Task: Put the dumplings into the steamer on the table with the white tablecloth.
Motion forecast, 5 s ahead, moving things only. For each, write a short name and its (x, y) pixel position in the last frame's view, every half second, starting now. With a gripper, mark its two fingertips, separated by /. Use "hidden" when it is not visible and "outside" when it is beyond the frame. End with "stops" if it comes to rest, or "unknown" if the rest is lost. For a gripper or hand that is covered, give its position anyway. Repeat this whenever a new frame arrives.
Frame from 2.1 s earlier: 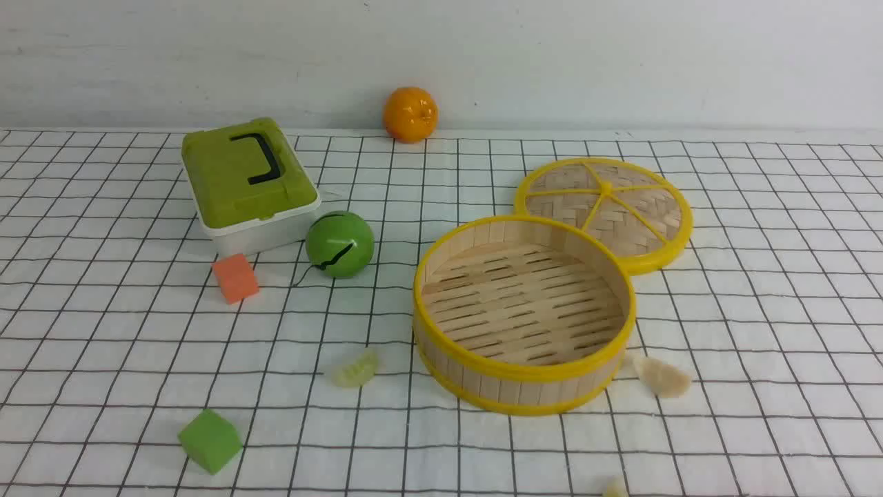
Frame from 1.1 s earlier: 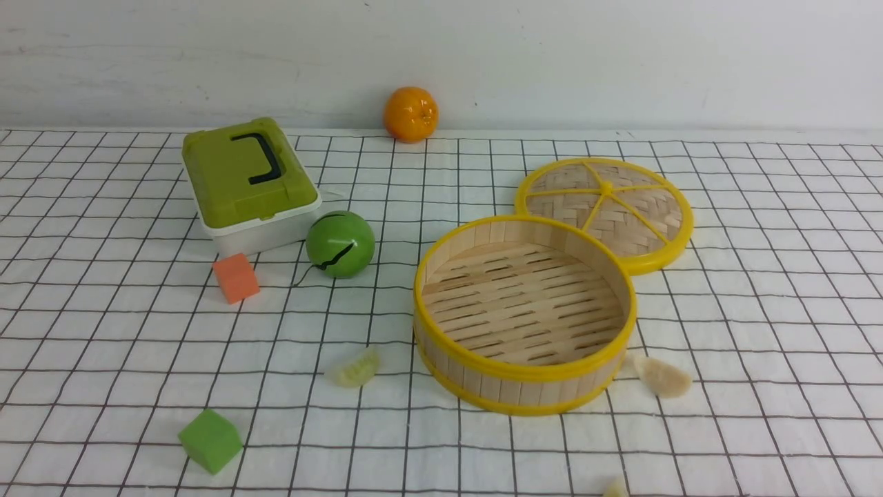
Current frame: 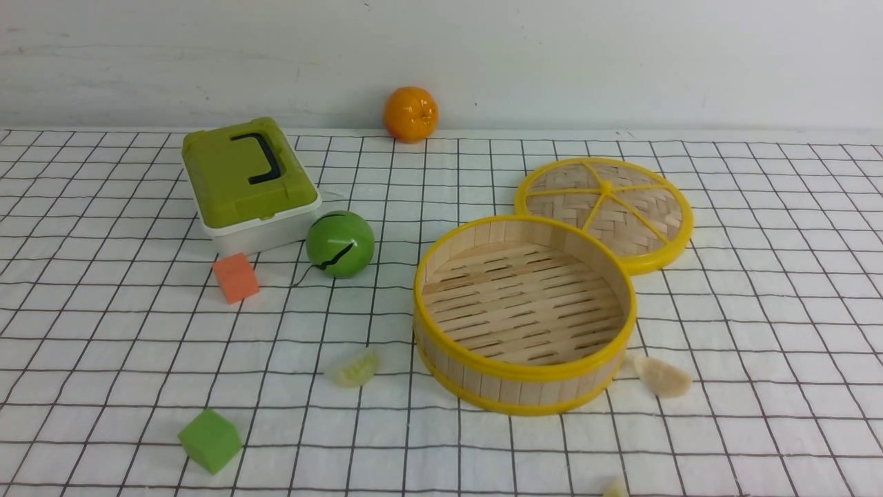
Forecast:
pale green dumpling: (356, 369) (356, 369) (356, 369) (356, 369) (356, 369) (356, 369) (445, 295) (518, 240) (525, 261) (532, 282) (535, 290)
robot's left gripper: outside outside (82, 496)/(70, 468) (45, 436)/(45, 436) (272, 359)/(285, 365) (352, 352)/(391, 384) (401, 288)/(421, 297) (543, 277)/(563, 280) (500, 204)/(564, 217) (335, 127)/(335, 127) (116, 444)/(116, 444)
robot's right gripper: outside outside outside outside (811, 482)/(812, 481) (818, 491)/(819, 489) (816, 481)/(818, 478) (815, 485)/(818, 481) (834, 473)/(839, 468) (675, 455)/(684, 445) outside/(645, 493)

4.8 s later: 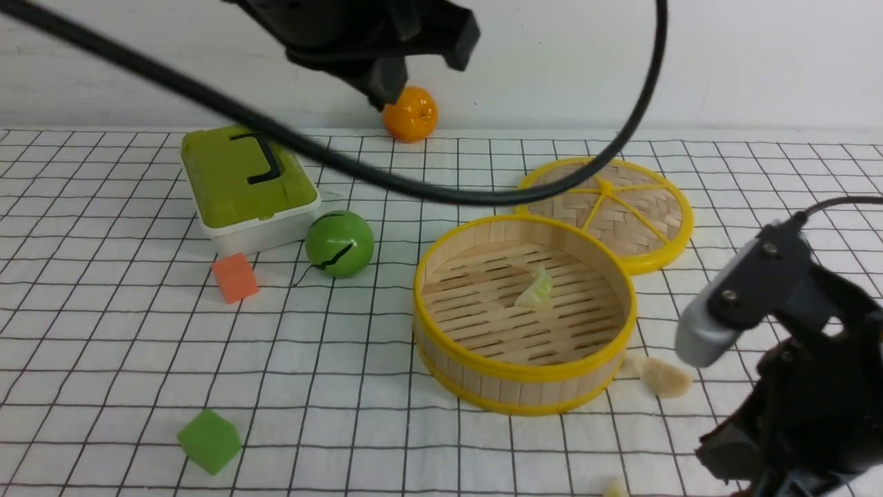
pale green dumpling: (615, 491) hidden (615, 479) (537, 359) (485, 285) (485, 295) (486, 305) stops
white dumpling: (662, 376) hidden hidden (662, 376) (662, 376) (662, 376) (662, 376) (662, 376) (641, 359) (553, 295) (542, 314)
robot's left gripper: (180, 327)/(180, 327) (83, 463)/(83, 463) (67, 454)/(67, 454) outside outside outside outside outside outside (38, 485)/(43, 488) outside
robot's right gripper: (622, 496)/(663, 461) outside (501, 299)/(521, 288) (468, 297)/(490, 290) (478, 317)/(528, 295) (605, 279)/(655, 254) (661, 360)/(699, 336) (649, 402)/(674, 380) (671, 334)/(690, 321) (529, 307)/(549, 293) (516, 349)/(551, 329)

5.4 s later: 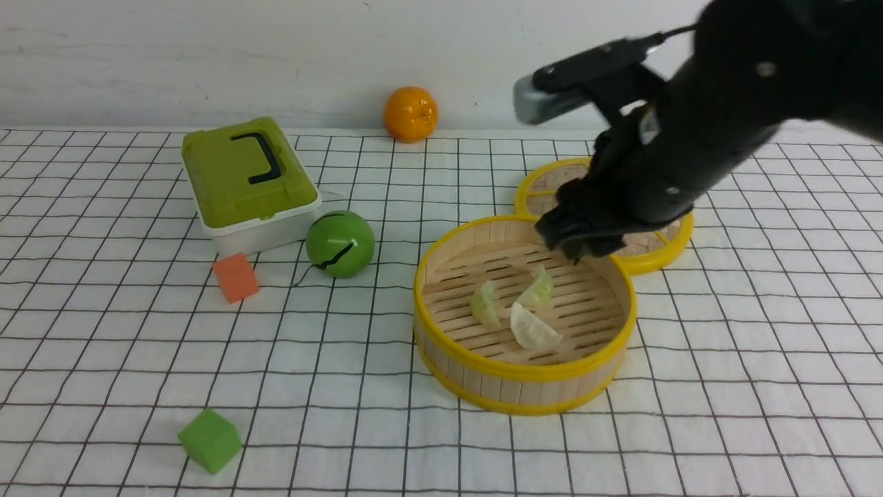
robot's right gripper: (543, 273)/(588, 252) (746, 186)/(746, 186) (869, 206)/(871, 205) outside outside outside stops

